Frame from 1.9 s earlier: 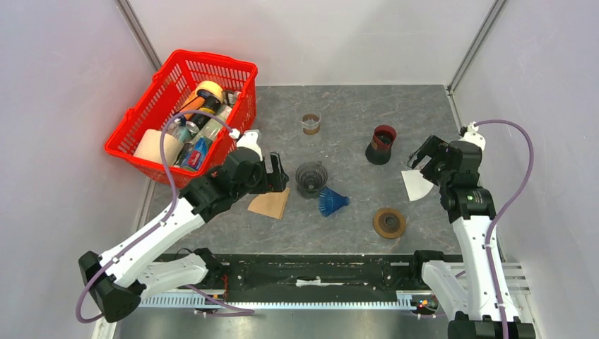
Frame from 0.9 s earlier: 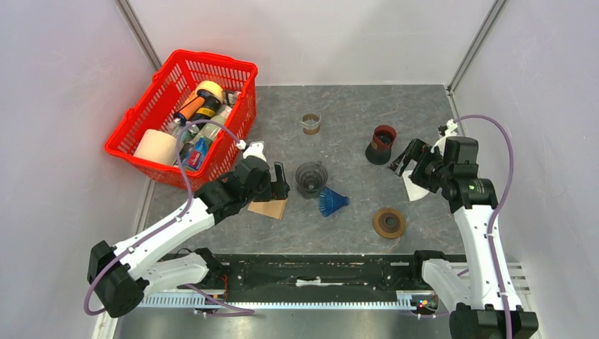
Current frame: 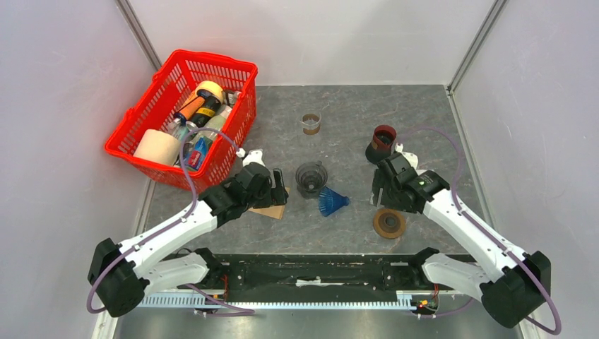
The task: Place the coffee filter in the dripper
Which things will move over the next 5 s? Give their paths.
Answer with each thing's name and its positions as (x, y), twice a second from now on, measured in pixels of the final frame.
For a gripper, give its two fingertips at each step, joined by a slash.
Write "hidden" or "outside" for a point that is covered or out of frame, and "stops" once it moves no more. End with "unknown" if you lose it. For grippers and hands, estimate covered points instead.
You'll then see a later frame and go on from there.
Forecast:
wooden ring: (389, 223) (389, 223) (389, 223) (389, 223) (384, 209) (354, 204) (341, 211) (338, 220) (341, 218) (331, 184) (330, 173)
robot's left gripper: (261, 197)/(286, 194) (261, 199)/(285, 196) (261, 200)/(285, 197) (261, 200)/(285, 197) (259, 200)/(283, 196) (282, 188)/(303, 195) (317, 180)/(318, 209) (336, 207)/(330, 225) (333, 216)/(333, 217) (324, 184)/(325, 185) (322, 176)/(322, 176)
robot's right gripper: (374, 202)/(399, 207) (396, 214)/(409, 220) (392, 222)/(402, 227) (395, 225)/(396, 225) (394, 212)/(394, 212) (356, 197)/(356, 197) (342, 212)/(342, 212) (339, 217)/(339, 217) (346, 194)/(366, 191) (365, 175)/(388, 178) (340, 169)/(352, 173)

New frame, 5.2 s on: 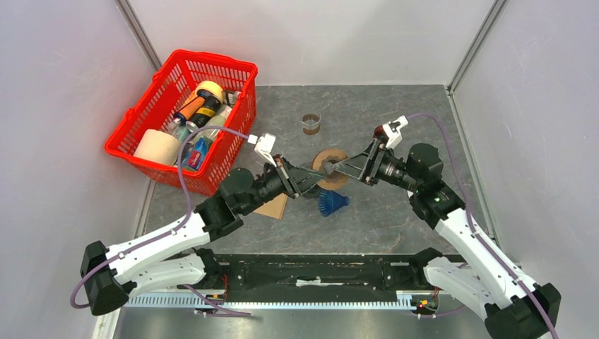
wooden ring: (330, 169) (344, 157) (377, 135) (395, 127) (390, 126) (387, 128) (387, 131) stops
robot's left gripper: (324, 173)/(324, 173) (313, 171)/(326, 170) (274, 172)/(293, 168) (271, 176)/(292, 173) (273, 177)/(294, 174) (273, 178)/(294, 175) (272, 178)/(293, 176) (270, 178)/(291, 176) (268, 179)/(289, 177) (249, 188)/(272, 184) (242, 197)/(266, 190)
robot's right gripper: (333, 166)/(339, 170) (339, 161)/(339, 161) (384, 134)/(385, 135) (397, 128)/(398, 130) (393, 124)/(394, 126) (391, 129)/(393, 132) (391, 128)/(396, 137) (396, 122)/(404, 134) (401, 123)/(416, 138) (393, 120)/(411, 133) (359, 161)/(384, 165)

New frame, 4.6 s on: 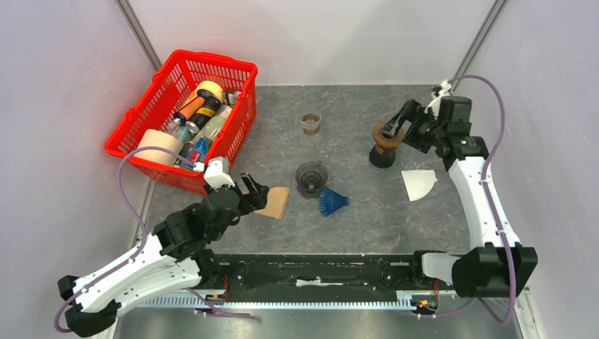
blue cone dripper: (332, 201) (332, 201) (332, 201) (332, 201) (334, 198) (368, 147) (388, 123) stops
robot's left gripper: (243, 193)/(267, 187) (244, 199)/(269, 193) (244, 206)/(269, 200) (242, 206)/(267, 199) (240, 207)/(263, 199) (248, 204)/(271, 198) (254, 203)/(278, 199) (260, 202)/(283, 198) stops
robot's right gripper: (382, 128)/(402, 139) (349, 174)/(374, 175) (322, 200)/(344, 193) (335, 201)/(345, 198) (346, 196)/(346, 196) (381, 154)/(381, 154) (398, 129)/(398, 129) (403, 129)/(403, 129) (402, 133)/(402, 133) stops

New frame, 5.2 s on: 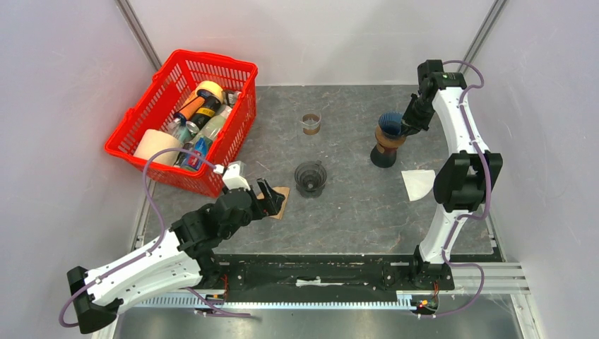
robot's left gripper: (260, 200)/(283, 196) (259, 201)/(282, 196) (259, 201)/(282, 197) (260, 202)/(283, 197) (259, 200)/(282, 195) (251, 201)/(274, 195) (247, 205)/(271, 197) (246, 210)/(271, 202) (248, 210)/(272, 202) (246, 209)/(270, 201) (243, 208)/(267, 200)
robot's right gripper: (403, 139)/(403, 139) (403, 139)/(403, 139) (401, 134)/(402, 135) (400, 134)/(406, 137) (396, 116)/(420, 126) (419, 125)/(446, 140) (406, 160)/(430, 175) (407, 175)/(429, 192) (418, 187)/(436, 205) (413, 187)/(431, 202) (414, 187)/(423, 195)

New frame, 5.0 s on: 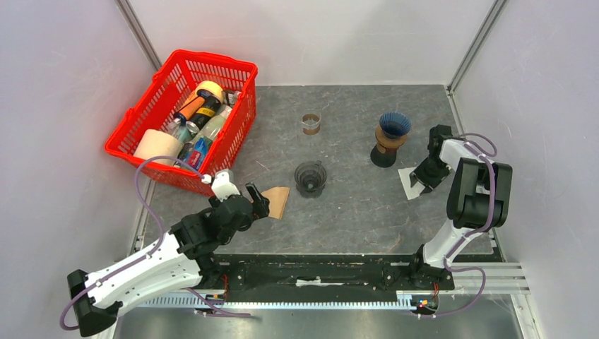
white paper coffee filter: (414, 182) (415, 184) (400, 184) (362, 189) (346, 193) (342, 195) (340, 199) stops
robot's left gripper: (243, 208)/(267, 200) (240, 209)/(264, 200) (245, 206)/(269, 200) (302, 191)/(323, 193) (337, 193)/(343, 195) (334, 195)/(334, 195) (331, 203)/(331, 203) stops
robot's right gripper: (415, 187)/(422, 194) (418, 188)/(418, 188) (413, 185)/(413, 185) (367, 196)/(367, 196) (349, 197)/(349, 197) (368, 185)/(396, 188) (359, 193)/(381, 191) (351, 200)/(370, 193) (354, 200)/(373, 192) stops

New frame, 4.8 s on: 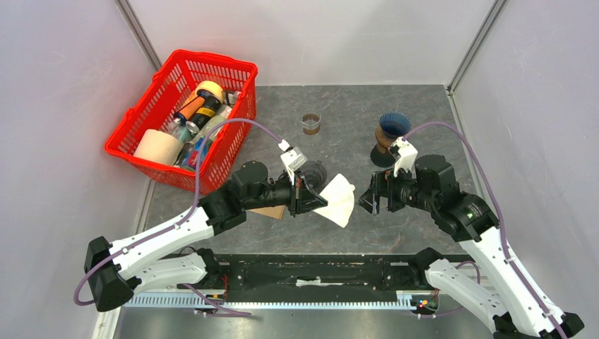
white paper coffee filter: (337, 200) (337, 202) (337, 203) (336, 206) (335, 208) (334, 209) (334, 210) (335, 207) (348, 189) (363, 184) (369, 184)
robot's left gripper: (327, 202)/(327, 202) (328, 204)/(328, 204) (328, 205)/(328, 205) (328, 205)/(328, 205) (328, 210)/(328, 210) (327, 212)/(327, 212) (326, 214)/(326, 214) (326, 209)/(326, 209) (305, 184)/(322, 197) (331, 178)/(352, 189) (347, 177)/(366, 186)
robot's right gripper: (356, 200)/(376, 192) (360, 192)/(383, 187) (352, 190)/(373, 183) (348, 198)/(365, 188) (344, 197)/(361, 188) (344, 202)/(361, 193) (337, 210)/(344, 197) (339, 206)/(339, 206) (351, 186)/(351, 186) (373, 181)/(373, 181) (369, 182)/(369, 182)

